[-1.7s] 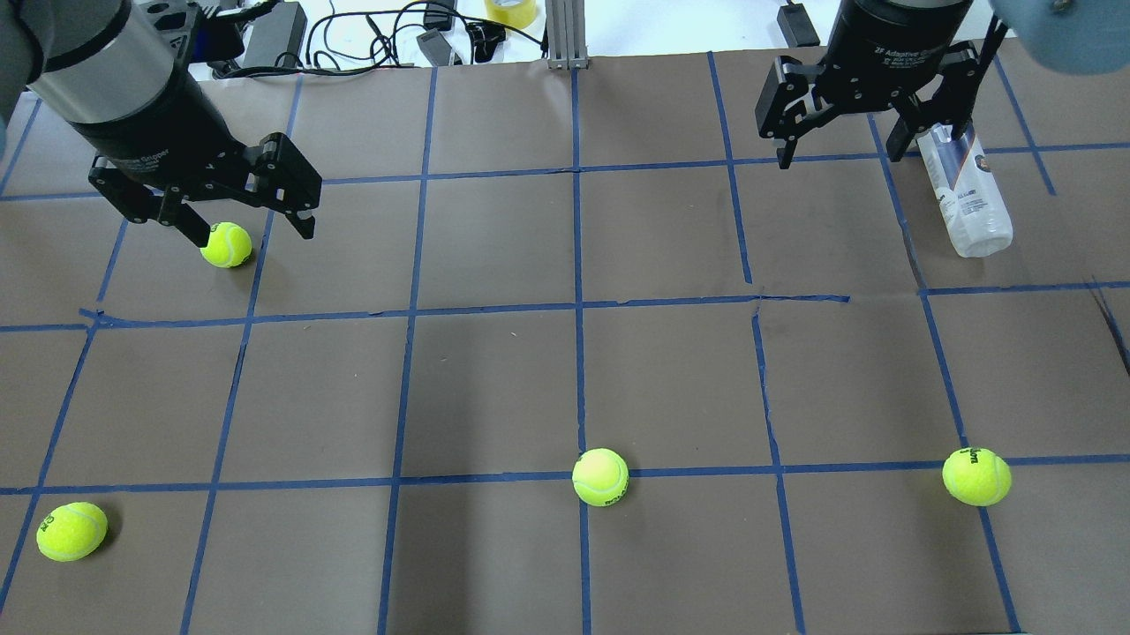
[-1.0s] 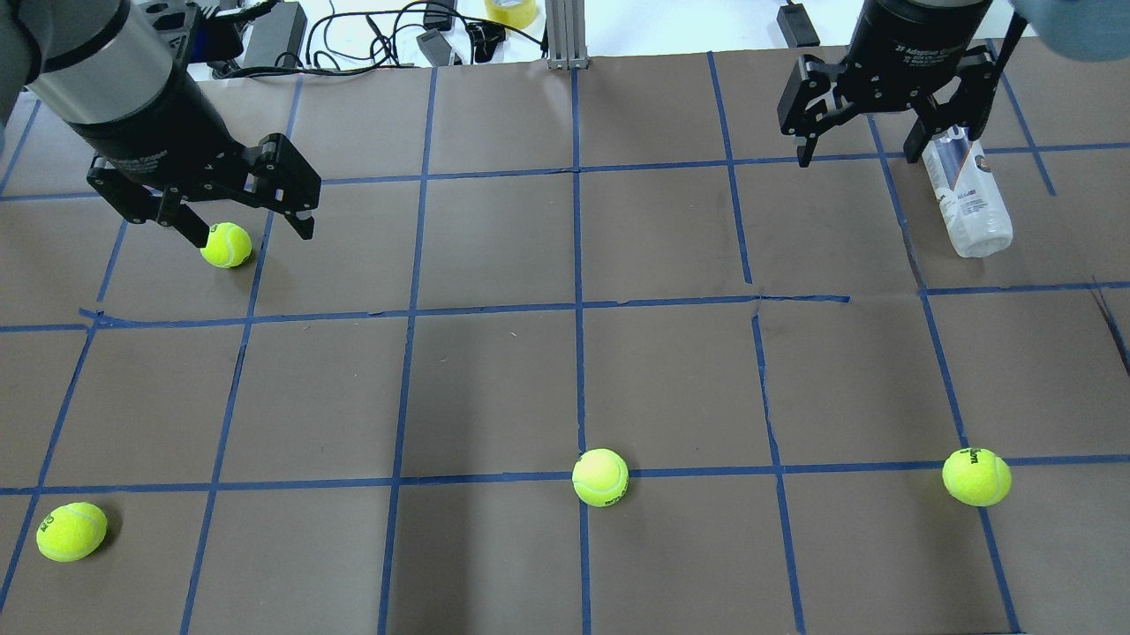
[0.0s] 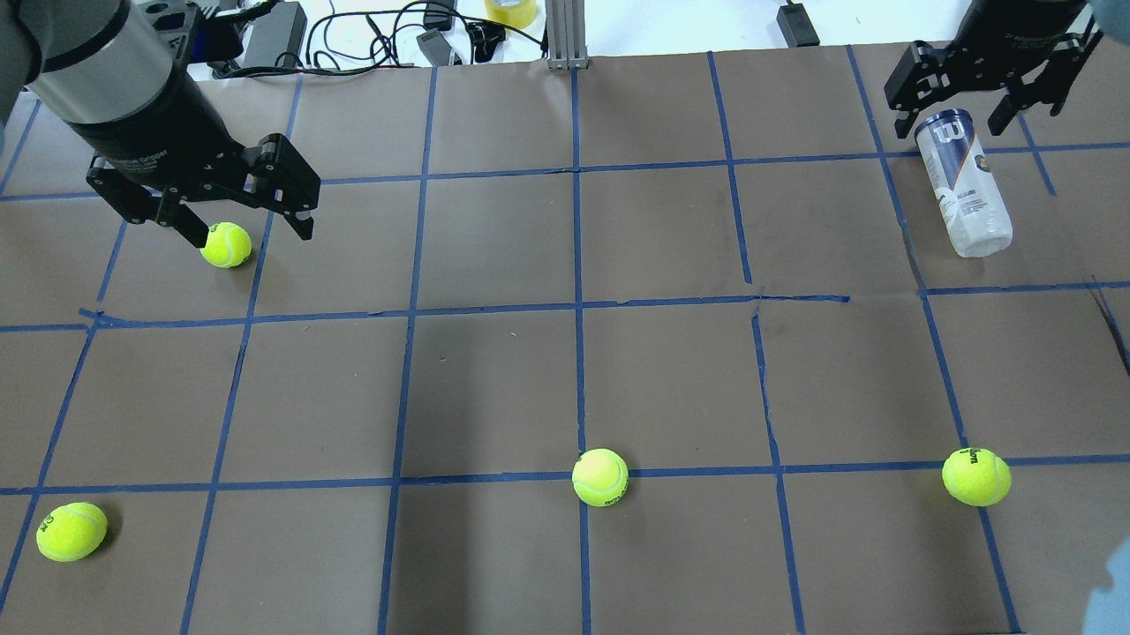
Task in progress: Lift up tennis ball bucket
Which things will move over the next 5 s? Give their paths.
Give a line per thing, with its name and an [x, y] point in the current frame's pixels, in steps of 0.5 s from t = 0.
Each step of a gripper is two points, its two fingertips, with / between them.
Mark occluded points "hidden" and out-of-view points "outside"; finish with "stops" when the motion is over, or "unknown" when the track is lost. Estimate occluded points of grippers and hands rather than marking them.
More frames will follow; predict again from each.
white and navy tennis ball can: [964, 183] [964, 183] [964, 183] [964, 183] [964, 183] [967, 179] [966, 163] [916, 137] [800, 125] [681, 143] [586, 168]
robot's left gripper: [210, 240]/[306, 232] [209, 240]/[305, 232] [208, 240]/[305, 232] [208, 240]/[305, 232] [207, 240]/[304, 232] [207, 241]/[304, 232] [208, 241]/[304, 232] [207, 240]/[304, 231] [184, 235]/[280, 225] [160, 232]/[256, 222] [144, 230]/[241, 219]
robot's right gripper: [904, 131]/[991, 129] [954, 144]/[1028, 143] [950, 161]/[1016, 158] [943, 177]/[1005, 174] [934, 186]/[993, 183] [942, 187]/[985, 185] [948, 173]/[989, 170] [894, 142]/[939, 132] [783, 135]/[826, 117] [654, 163]/[686, 131] [579, 191]/[599, 148]

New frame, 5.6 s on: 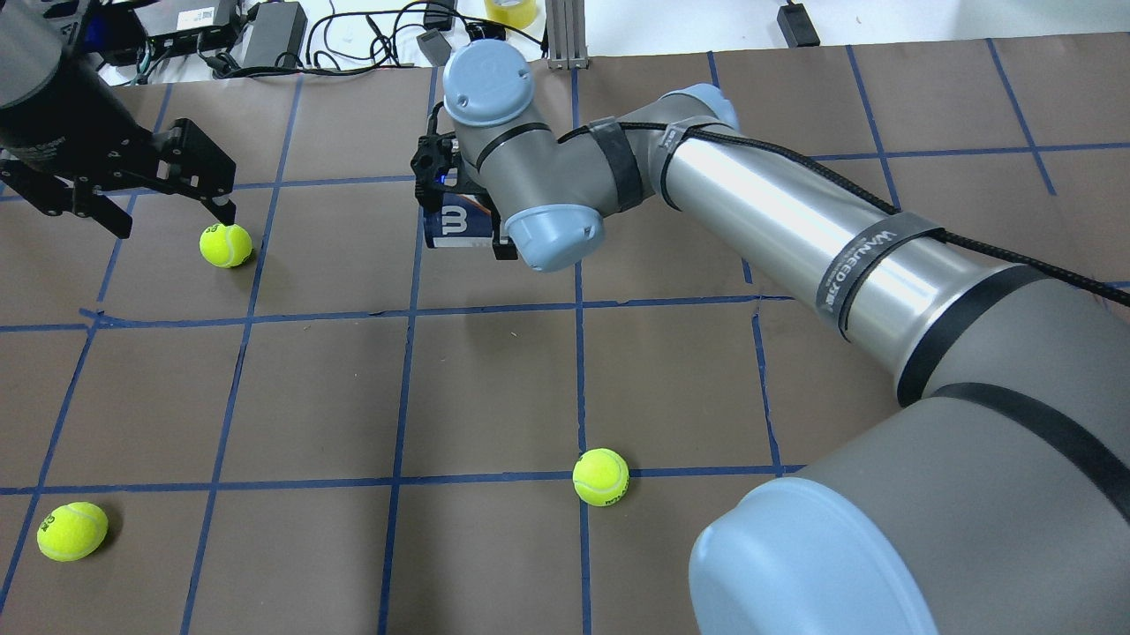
white and navy tennis ball can: [505, 220] [482, 252] [475, 270] [478, 279] stops
robot's left gripper: [133, 231]/[229, 218] [125, 231]/[220, 219] [126, 232]/[222, 220] [129, 233]/[224, 221] [137, 233]/[230, 219] [141, 231]/[230, 215] [182, 232]/[257, 214] [248, 246]/[309, 225] [302, 244]/[351, 220] [348, 259]/[388, 229] [376, 268]/[411, 236]
robot's right gripper: [509, 248]/[510, 200] [473, 276]/[464, 228] [476, 288]/[468, 237] [478, 300]/[473, 246] [481, 293]/[476, 233] [522, 240]/[526, 179] [583, 188]/[597, 125] [694, 149]/[727, 91] [764, 141]/[825, 94] [792, 142]/[880, 112] [799, 154]/[899, 141]

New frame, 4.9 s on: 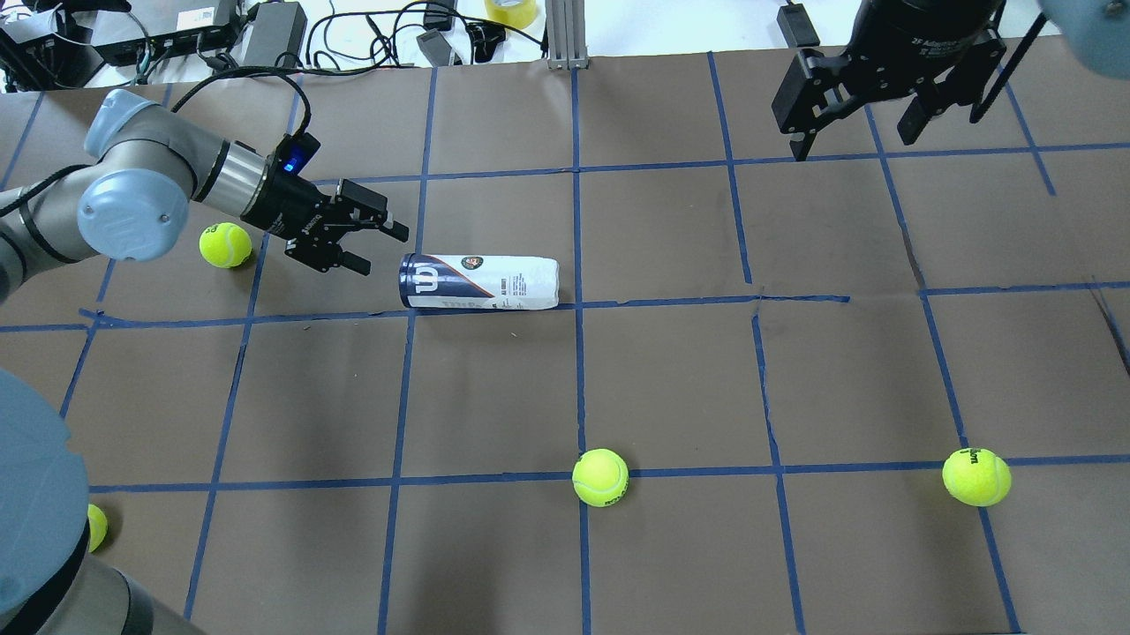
white and navy tennis ball can: [478, 282] [478, 282] [478, 282] [478, 281] [476, 273] [476, 248] [462, 227] [441, 209] [430, 186] [431, 180] [436, 188]
robot's left gripper: [371, 268]/[406, 236] [399, 269]/[431, 235] [411, 275]/[444, 243] [429, 274]/[444, 259] [436, 255]/[436, 255] [447, 211]/[447, 211] [452, 191]/[452, 191] [438, 168]/[438, 168] [437, 146]/[437, 146] [442, 146]/[442, 146] [443, 160]/[449, 159]
robot's right gripper: [800, 152]/[899, 136] [798, 165]/[897, 151] [798, 172]/[896, 157] [797, 174]/[895, 160] [799, 181]/[896, 165] stops

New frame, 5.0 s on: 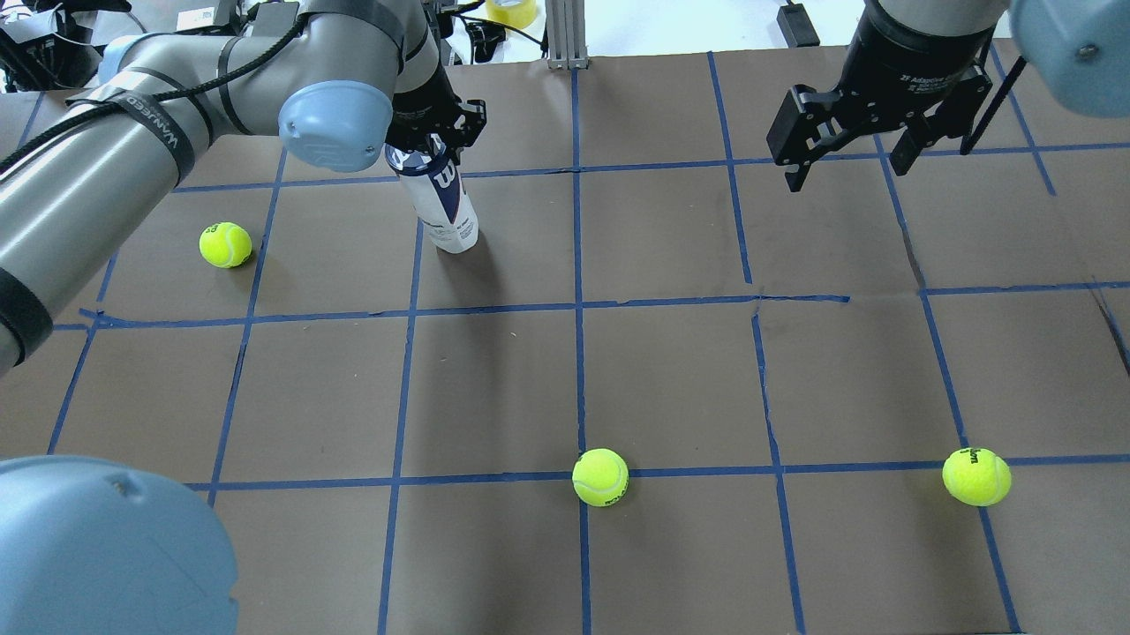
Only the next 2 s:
robot's left gripper: [443, 160]/[450, 159] [419, 156]/[466, 150] [386, 142]/[460, 136] [291, 122]/[374, 117] [248, 164]/[333, 155]

